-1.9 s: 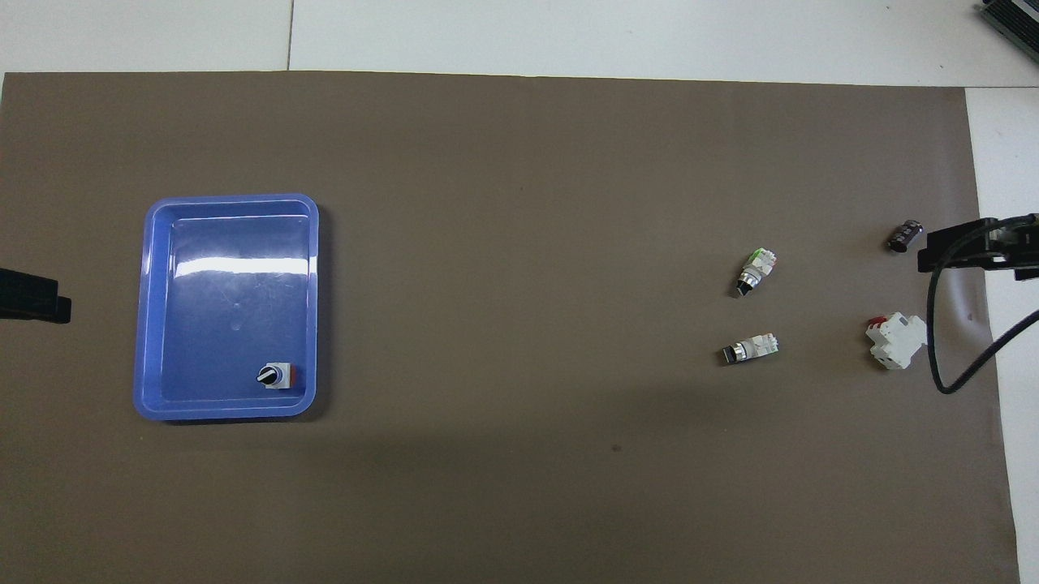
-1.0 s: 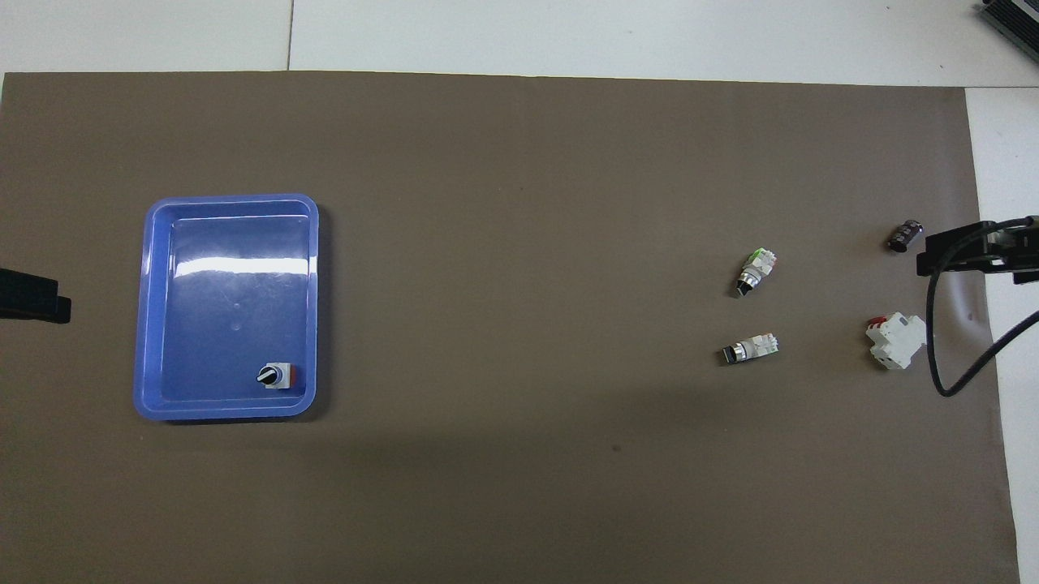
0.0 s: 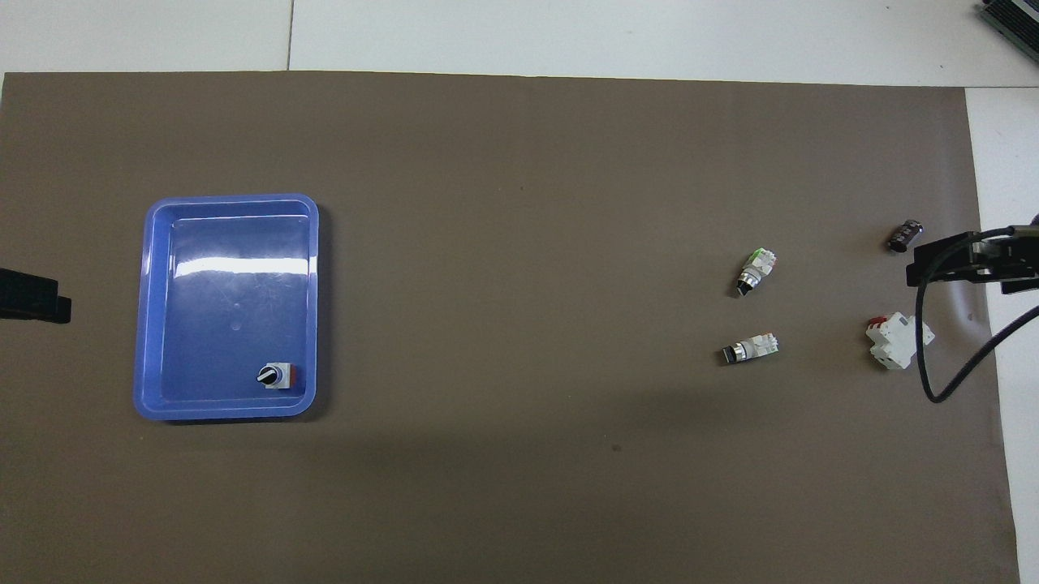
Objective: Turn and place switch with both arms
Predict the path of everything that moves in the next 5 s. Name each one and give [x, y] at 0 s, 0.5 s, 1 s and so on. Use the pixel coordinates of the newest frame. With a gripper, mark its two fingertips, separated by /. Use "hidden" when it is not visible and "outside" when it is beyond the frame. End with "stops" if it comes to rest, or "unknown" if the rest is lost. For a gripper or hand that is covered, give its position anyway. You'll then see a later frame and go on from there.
white and orange selector switch with black knob: [752, 347] [752, 347] [752, 347] [752, 347] [752, 347] [752, 347] [752, 347] [752, 347] [743, 349] [683, 334] [578, 334]
robot's right gripper: [1002, 283]/[913, 276] [948, 287]/[862, 286] [891, 269]/[814, 287] [835, 249]/[776, 287] [770, 263]/[751, 323] [770, 314]/[773, 374] [756, 317]/[762, 374] [749, 321]/[753, 363] [743, 339]/[746, 358] [682, 325]/[684, 346] [576, 323]/[577, 347]

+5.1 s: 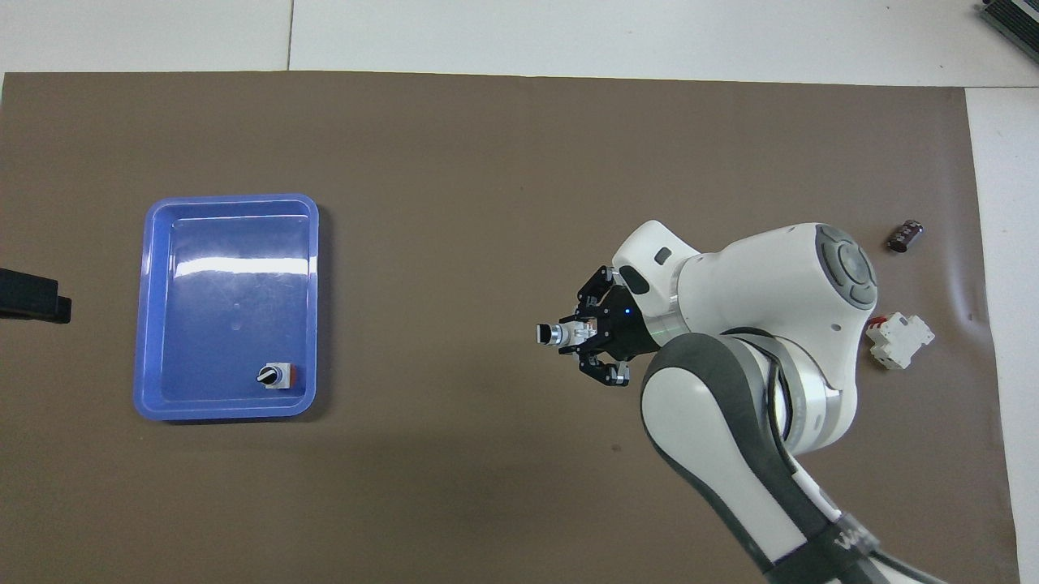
white and orange selector switch with black knob: [567, 334] [451, 361] [412, 362] [403, 355] stops
robot's left gripper: [57, 310]/outside [57, 311]/outside [68, 322]/outside [184, 337]/[103, 318] [292, 344]/[228, 310] [352, 347]/[300, 341] [372, 346]/[325, 347] [379, 342]/[341, 344] [381, 340]/[350, 342] [383, 342]/[361, 343] [378, 343]/[370, 343]
robot's right gripper: [566, 324]/[567, 348] [450, 350]/[447, 377] [415, 348]/[410, 378] [403, 343]/[397, 374] stops

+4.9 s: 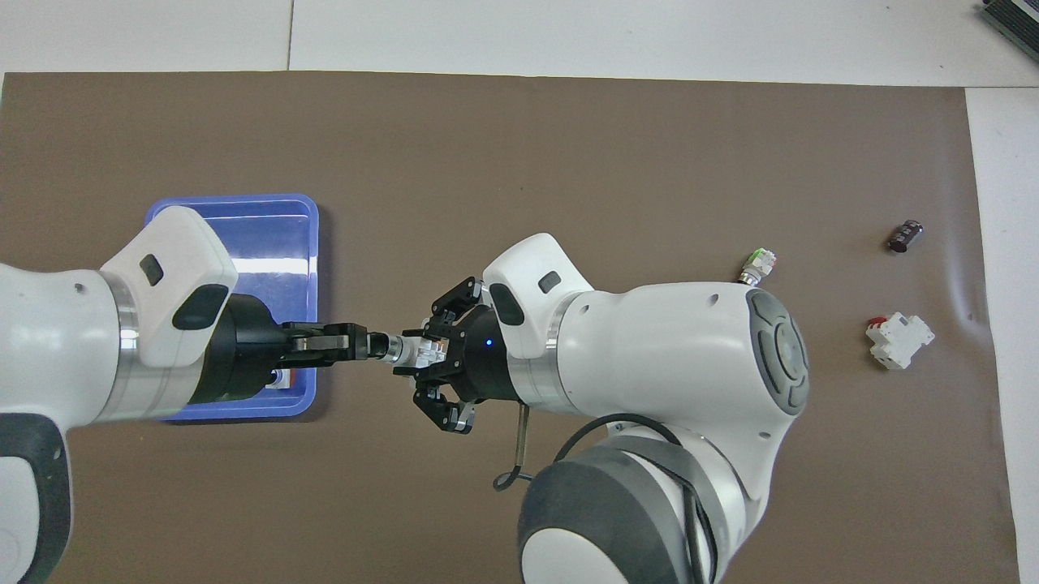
white and orange selector switch with black knob: [407, 350] [407, 350] [409, 354] [406, 361] [400, 366] [399, 367] [400, 365] [403, 367] [404, 367] [402, 360] [379, 343]
robot's left gripper: [378, 343]/[371, 343] [378, 344]/[371, 344] [379, 345]/[372, 349] [376, 352]/[371, 360] [368, 357]/[365, 366] [367, 357]/[365, 367] [367, 356]/[366, 366] [373, 359]/[372, 369] [375, 360]/[374, 370] [371, 355]/[370, 365] [355, 335]/[353, 345]
robot's right gripper: [407, 337]/[400, 368] [407, 338]/[400, 369] [408, 341]/[402, 372] [406, 348]/[401, 379] [401, 353]/[396, 384] [401, 352]/[395, 384] [402, 352]/[396, 383] [409, 327]/[391, 387] [466, 292]/[439, 385] [608, 237]/[578, 314] [737, 206]/[698, 272]

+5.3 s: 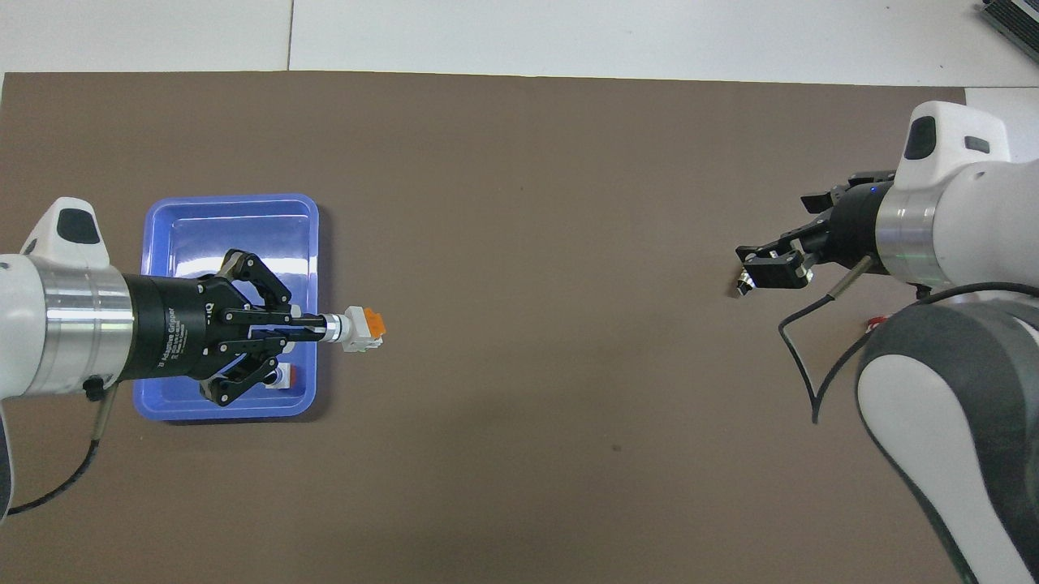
white and orange selector switch with black knob: [347, 328] [272, 326] [209, 331] [193, 351] [215, 366] [233, 369] stops
robot's left gripper: [315, 321]/[313, 330] [239, 311]/[236, 319] [159, 313]/[154, 320] [167, 345]/[161, 349] [190, 354]/[185, 358] [220, 356]/[210, 362] [226, 325]/[172, 357] [242, 305]/[175, 328] [259, 298]/[185, 315] [176, 264]/[95, 280] [104, 245]/[15, 256]
robot's right gripper: [801, 204]/[741, 253] [926, 226]/[844, 234] [1020, 273]/[930, 259] [1019, 277]/[930, 264] [1019, 277]/[929, 264] [1019, 277]/[929, 264] [1019, 277]/[929, 264] [1019, 279]/[929, 266] [1009, 296]/[918, 281] stops

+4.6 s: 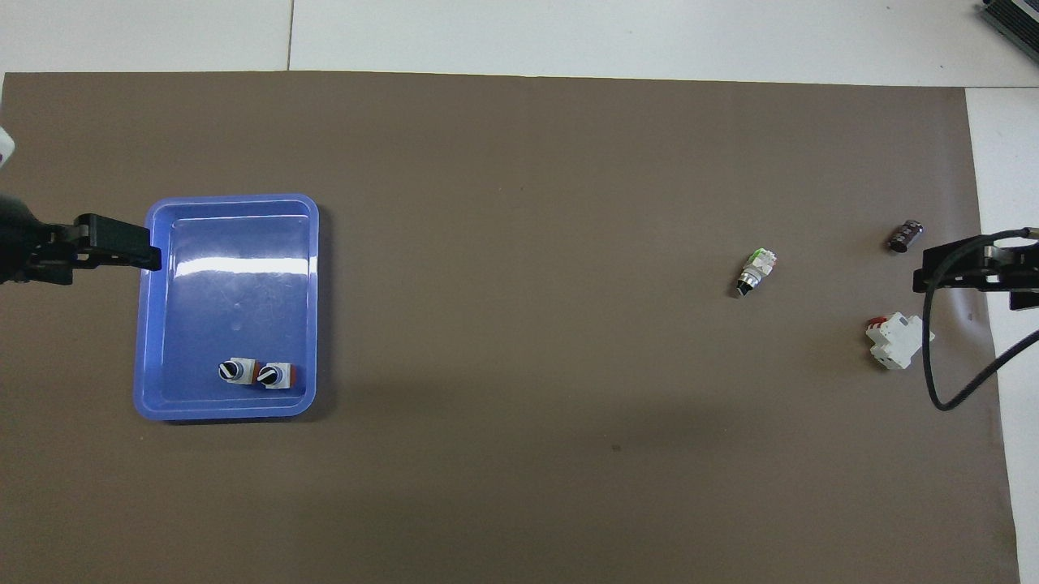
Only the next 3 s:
robot's left gripper: [150, 258]/[66, 272] [103, 254]/[13, 264] [108, 282]/[18, 291] [80, 282]/outside [77, 272]/outside stops

